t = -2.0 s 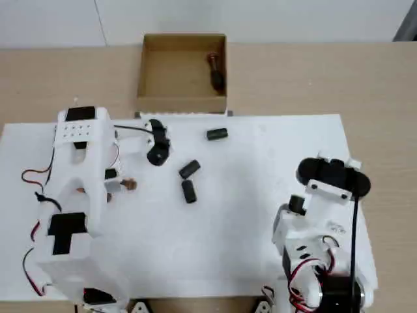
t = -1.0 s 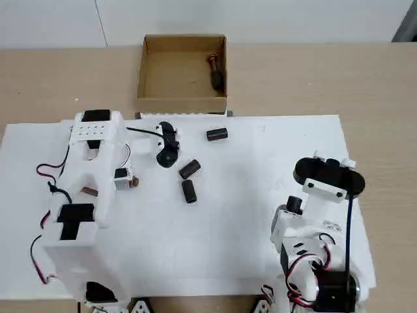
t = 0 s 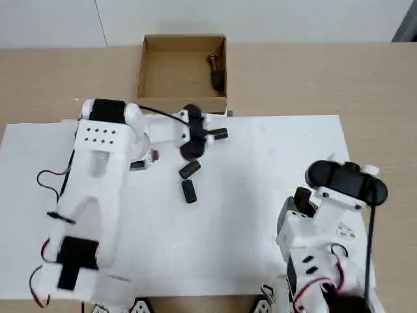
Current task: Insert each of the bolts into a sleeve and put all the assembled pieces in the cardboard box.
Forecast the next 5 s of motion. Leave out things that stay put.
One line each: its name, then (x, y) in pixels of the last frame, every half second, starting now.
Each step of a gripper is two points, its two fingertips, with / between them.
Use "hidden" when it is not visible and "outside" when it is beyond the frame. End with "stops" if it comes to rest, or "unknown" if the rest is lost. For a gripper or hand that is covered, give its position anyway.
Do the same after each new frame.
copper bolt: (136, 155) hidden hidden (146, 168) (139, 170) (144, 169) (160, 171) (166, 174) (167, 175) (170, 179) (176, 187)
black sleeve: (302, 200) (301, 195) (300, 191) (283, 190) hidden hidden (201, 197) (197, 196) (196, 196) stops
left gripper: (144, 151)/(143, 159) (146, 137)/(150, 143) (149, 124)/(157, 126) (137, 157)/(151, 155) (125, 160)/(138, 156) (129, 159)/(142, 153) (142, 161)/(157, 154) (149, 163)/(164, 157) (150, 163)/(165, 157) (155, 168)/(169, 163) (161, 178)/(175, 172)
right gripper: (291, 197)/(311, 203) (290, 192)/(311, 197) (290, 186)/(310, 191) (267, 183)/(286, 184) (233, 193)/(250, 188) (208, 209)/(221, 198) (197, 205)/(210, 192) (191, 203)/(203, 188) (190, 202)/(201, 187) (189, 203)/(200, 188) (187, 204)/(198, 188)

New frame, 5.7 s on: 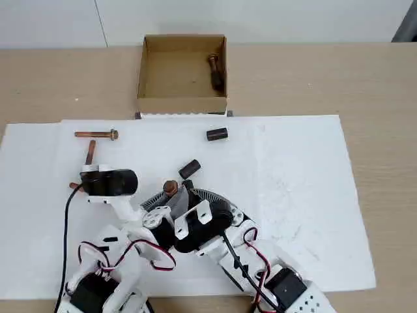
copper bolt: (184, 198) (190, 197) (199, 198) (212, 193) (257, 176) (265, 171) hidden (232, 55) hidden hidden hidden
black sleeve: (194, 202) (195, 200) (199, 197) (201, 194) hidden (263, 166) (255, 120) (233, 61) hidden hidden hidden
left gripper: (171, 190)/(184, 185) (173, 186)/(190, 184) (163, 174)/(194, 178) (122, 157)/(134, 157) (119, 179)/(127, 180) (125, 197)/(133, 199) stops
right gripper: (185, 205)/(195, 189) (187, 204)/(198, 188) (191, 203)/(203, 187) (203, 195)/(216, 181) (244, 177)/(264, 175) (252, 165)/(272, 164) (244, 117)/(263, 116) (223, 63)/(241, 59) (200, 62)/(215, 57) (193, 79)/(209, 72) (195, 81)/(213, 74)

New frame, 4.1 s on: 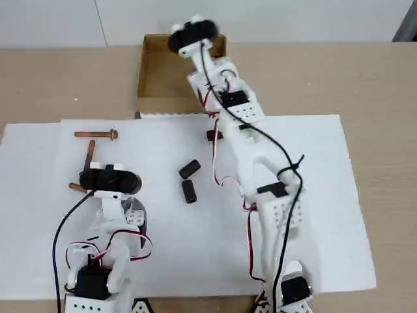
left gripper: (126, 197)/(134, 198) (126, 197)/(134, 198) (126, 197)/(134, 198) (109, 196)/(116, 196) (93, 198)/(101, 198) stops
right gripper: (195, 69)/(209, 63) (193, 81)/(209, 74) (196, 81)/(214, 74) (195, 108)/(215, 101) (188, 143)/(206, 134) (178, 174)/(196, 164) (176, 183)/(194, 172) (174, 190)/(193, 178) (174, 195)/(193, 184) (176, 198)/(192, 188) (181, 189)/(194, 182)

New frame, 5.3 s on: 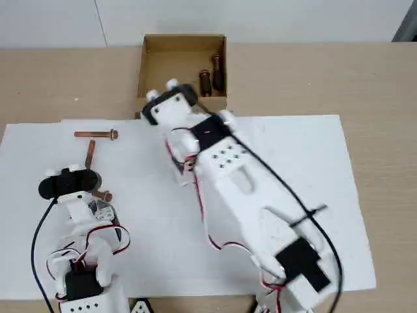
black sleeve: hidden hidden (287, 182) (288, 197) (287, 196) (286, 195) (286, 195) (286, 195) (285, 194) stops
left gripper: (91, 199)/(98, 198) (89, 197)/(97, 196) (80, 186)/(89, 186) (79, 177)/(90, 177) (80, 172)/(92, 180) (81, 168)/(95, 183) (89, 176)/(95, 195) (92, 180)/(94, 198) (93, 182)/(95, 200) (96, 184)/(97, 198) (100, 185)/(101, 194)
right gripper: (187, 175)/(201, 168) (240, 160)/(257, 159) (276, 182)/(295, 185) (277, 196)/(297, 201) (276, 195)/(296, 201) (275, 194)/(295, 200) (275, 194)/(295, 200) (275, 194)/(295, 199) (274, 193)/(294, 197) stops

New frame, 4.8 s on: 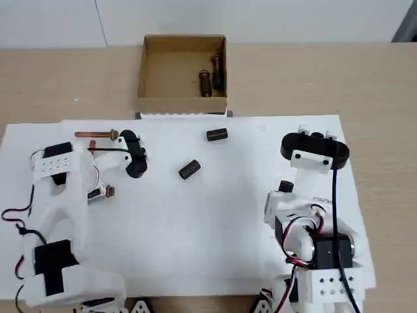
black sleeve: (285, 191) (285, 191) (285, 191) (285, 191) (286, 192) (290, 196) (291, 198) hidden hidden hidden (191, 199)
copper bolt: (94, 189) (94, 188) (97, 186) (104, 175) (118, 158) (146, 134) (150, 134) (151, 152) (152, 169) (157, 173) (169, 177)
left gripper: (100, 186)/(100, 195) (101, 185)/(102, 193) (106, 183)/(107, 192) (112, 171)/(113, 179) (126, 154)/(127, 162) (150, 128)/(156, 137) (149, 129)/(159, 132) (144, 145)/(156, 144) (139, 160)/(153, 156) (143, 164)/(158, 158) (154, 167)/(169, 163)
right gripper: (274, 191)/(294, 195) (274, 191)/(294, 195) (274, 191)/(294, 195) (274, 191)/(294, 195) (276, 193)/(295, 197) (279, 197)/(299, 201) (272, 198)/(292, 200) (249, 192)/(267, 191) (225, 186)/(243, 183) (189, 203)/(205, 194) (183, 206)/(197, 193)

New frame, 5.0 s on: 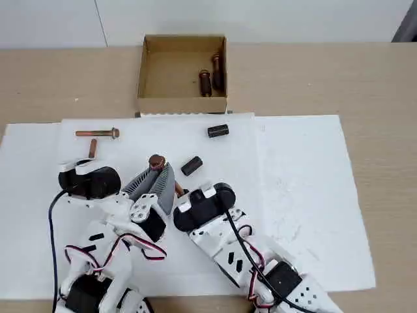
black sleeve: (191, 199) (190, 198) hidden hidden hidden (201, 196) (211, 163) (221, 129) (224, 93) (209, 67) hidden
copper bolt: (169, 177) (171, 179) (181, 190) (189, 196) (194, 197) (199, 197) (210, 162) (220, 127) (228, 98) hidden hidden
left gripper: (154, 167)/(169, 163) (157, 169)/(171, 164) (167, 180)/(181, 176) (168, 182)/(182, 180) (158, 172)/(168, 172) (147, 162)/(155, 164) (136, 169)/(144, 170) (125, 176)/(133, 176) (116, 181)/(124, 181) stops
right gripper: (183, 206)/(197, 193) (182, 205)/(197, 191) (184, 204)/(198, 190) (186, 203)/(199, 189) (189, 202)/(202, 188) (192, 201)/(205, 186) (201, 166)/(216, 156) (211, 132)/(227, 125) (214, 96)/(232, 91) (198, 69)/(213, 64) (193, 68)/(207, 63)

